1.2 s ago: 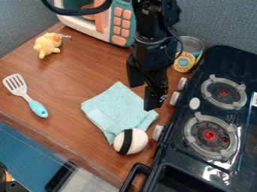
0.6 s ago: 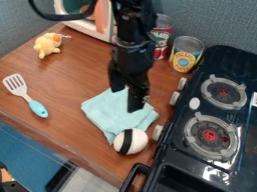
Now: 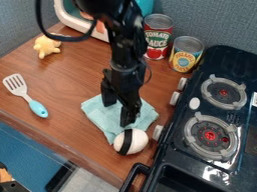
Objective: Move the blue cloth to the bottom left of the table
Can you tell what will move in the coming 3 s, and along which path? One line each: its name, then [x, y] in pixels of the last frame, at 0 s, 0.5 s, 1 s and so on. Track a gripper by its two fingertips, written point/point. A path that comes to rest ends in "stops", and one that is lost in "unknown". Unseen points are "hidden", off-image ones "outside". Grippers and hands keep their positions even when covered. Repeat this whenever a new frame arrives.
light blue cloth: [119, 111] [116, 109] [92, 98] [58, 86] [29, 77] [16, 73] [13, 73]
spatula with blue handle: [24, 95] [24, 95] [24, 95] [21, 95] [10, 95] [1, 94] [0, 94]
black robot gripper: [109, 105]/[127, 125] [107, 106]/[124, 124] [83, 95]/[101, 110] [49, 84]/[68, 96] [20, 76]/[41, 85] [6, 74]/[28, 81] [2, 73]/[24, 81]

